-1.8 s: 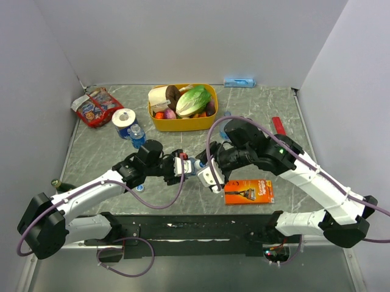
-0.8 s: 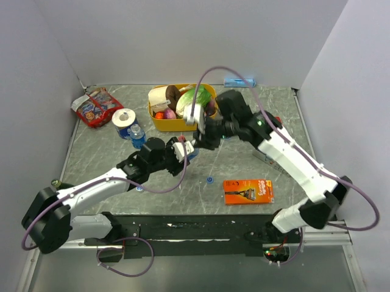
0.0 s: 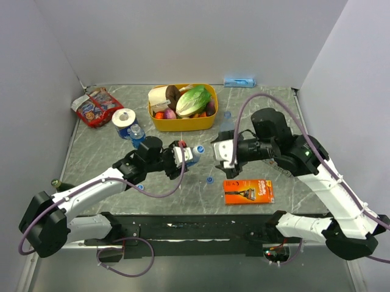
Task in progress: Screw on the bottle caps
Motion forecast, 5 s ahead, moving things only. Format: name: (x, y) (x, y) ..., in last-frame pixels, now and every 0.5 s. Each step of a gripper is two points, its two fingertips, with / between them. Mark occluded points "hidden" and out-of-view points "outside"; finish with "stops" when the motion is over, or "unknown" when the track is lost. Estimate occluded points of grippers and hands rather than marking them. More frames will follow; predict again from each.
blue-labelled water bottle: (188, 159) (189, 162) (189, 162) (188, 154) (193, 142) (193, 156) (195, 161) (196, 164) (195, 158) (195, 147) (196, 144)
robot's left gripper: (184, 156)/(189, 170) (187, 159)/(189, 173) (187, 158)/(189, 173) (184, 153)/(188, 167) (182, 144)/(190, 155) (186, 155)/(189, 170) (191, 160)/(190, 175) (191, 159)/(190, 174) (192, 159)/(191, 174) (182, 144)/(189, 157) (185, 146)/(192, 159)
robot's right gripper: (214, 164)/(210, 143) (205, 167)/(198, 153) (202, 165)/(197, 156) (200, 154)/(198, 146) (199, 133)/(208, 127) (217, 167)/(214, 147) (211, 166)/(205, 151) (209, 166)/(205, 156) (206, 167)/(203, 160) (203, 138)/(207, 135) (215, 112)/(221, 104)

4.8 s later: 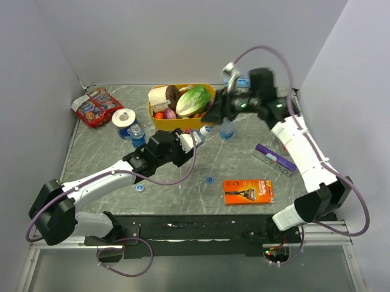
blue-labelled water bottle: (195, 140) (197, 151) (197, 157) (198, 157) (196, 151) (196, 145) (197, 143) (210, 141) (238, 139) (250, 148) (252, 148)
robot's left gripper: (183, 141)/(191, 153) (187, 150)/(190, 165) (189, 154)/(189, 169) (190, 153)/(190, 168) (189, 148)/(191, 162) (184, 145)/(191, 157) (188, 146)/(196, 158) (186, 143)/(198, 160) (174, 149)/(187, 164) stops
robot's right gripper: (202, 119)/(209, 116) (217, 162)/(215, 145) (213, 159)/(209, 148) (213, 161)/(209, 152) (205, 150)/(204, 143) (201, 136)/(204, 132) (199, 136)/(203, 132) (208, 134)/(212, 129) (241, 133)/(246, 128) (250, 141)/(255, 137) (249, 143)/(255, 137)

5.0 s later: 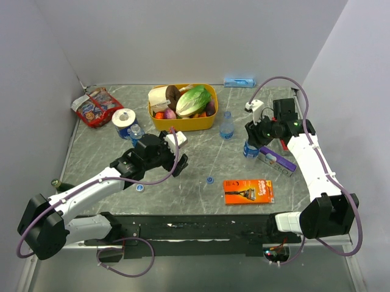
clear plastic bottle: (227, 126) (227, 126) (227, 126) (227, 126) (227, 126) (223, 124) (216, 125) (197, 138) (193, 140) (191, 140) (180, 140)
robot's left gripper: (175, 148)/(188, 164) (176, 148)/(188, 164) (176, 148)/(188, 164) (171, 145)/(185, 160) (170, 145)/(184, 159) (172, 146)/(185, 160) (181, 141)/(193, 157) (189, 136)/(201, 151) (195, 138)/(204, 154) (195, 143)/(200, 156) (179, 149)/(185, 161)
robot's right gripper: (249, 143)/(255, 137) (247, 145)/(258, 136) (234, 122)/(249, 112) (221, 122)/(234, 112) (222, 121)/(231, 114) (223, 117)/(226, 115) (216, 114)/(220, 110) (200, 127)/(203, 123) (197, 129)/(199, 125) (200, 129)/(204, 119) (215, 171)/(211, 157)

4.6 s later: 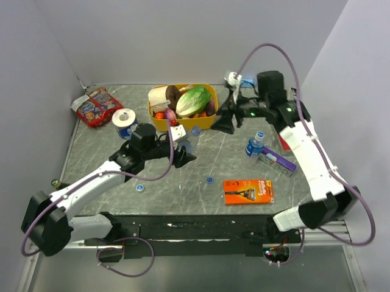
clear plastic bottle: (190, 141) (176, 139) (164, 138) (162, 138) (160, 138) (161, 140) (170, 152) (180, 165) stops
blue bottle cap: (210, 179) hidden hidden hidden hidden hidden hidden (194, 163) hidden hidden (189, 160)
robot's left gripper: (191, 145)/(196, 157) (174, 145)/(181, 157) (164, 143)/(172, 153) (162, 144)/(170, 154) (162, 144)/(170, 154) (162, 144)/(170, 154) (166, 149)/(173, 160) (183, 169)/(183, 184) (186, 165)/(187, 180) stops
robot's right gripper: (210, 127)/(215, 114) (215, 178)/(209, 166) (216, 183)/(207, 175) (215, 184)/(207, 178) (212, 182)/(206, 176) (210, 182)/(206, 178) (213, 177)/(209, 172) (209, 160)/(206, 152) (200, 167)/(196, 160) (195, 163)/(193, 155) (192, 162)/(190, 154)

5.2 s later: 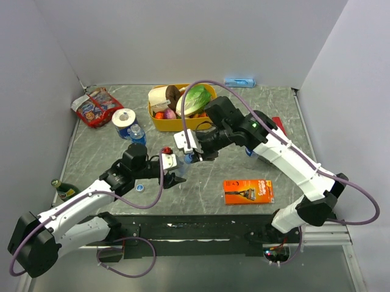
clear plastic bottle: (181, 166) (179, 162) (177, 158) (176, 156) (174, 155) (178, 160) (179, 163) (179, 166) (179, 164) (178, 161) (179, 154)
blue bottle cap: (188, 158) (184, 152) (180, 145) (179, 145) (177, 144) (184, 151) (185, 156) hidden hidden hidden (185, 144)
robot's left gripper: (184, 165)/(186, 180) (182, 161)/(187, 175) (177, 155)/(184, 167) (177, 154)/(185, 166) (176, 153)/(184, 165) (181, 157)/(186, 171) (185, 159)/(188, 174) (186, 161)/(188, 176) (185, 160)/(188, 175) (180, 155)/(185, 169) (173, 152)/(181, 163)
robot's right gripper: (191, 161)/(189, 154) (187, 157)/(185, 150) (181, 150)/(181, 143) (181, 153)/(182, 142) (189, 164)/(189, 152) (207, 156)/(203, 135) (200, 165)/(189, 148) (195, 164)/(183, 151) (192, 162)/(185, 155) (187, 153)/(183, 147) (180, 143)/(181, 139)

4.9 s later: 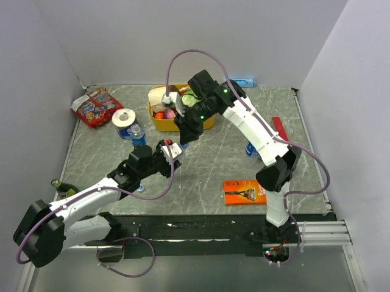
clear plastic bottle: (178, 153) (180, 155) (182, 160) (182, 159) (181, 158) (182, 156) (203, 151) (219, 150) stops
blue bottle cap: (185, 144) (186, 145) (189, 152) (190, 152) (186, 148) (186, 146) hidden hidden hidden hidden (221, 137)
robot's left gripper: (174, 152)/(182, 163) (179, 153)/(186, 165) (185, 157)/(188, 171) (186, 156)/(189, 171) (184, 155)/(189, 169) (179, 148)/(189, 167) (167, 159)/(179, 176) (168, 155)/(179, 173) (168, 153)/(179, 171) (169, 154)/(179, 172) (160, 140)/(173, 157)
robot's right gripper: (180, 144)/(181, 140) (193, 134)/(195, 124) (196, 160)/(191, 139) (190, 161)/(185, 145) (186, 154)/(184, 146) (186, 151)/(186, 144) (208, 139)/(209, 133) (221, 144)/(223, 138) (220, 142)/(222, 137) (221, 145)/(224, 136) (209, 137)/(215, 121)

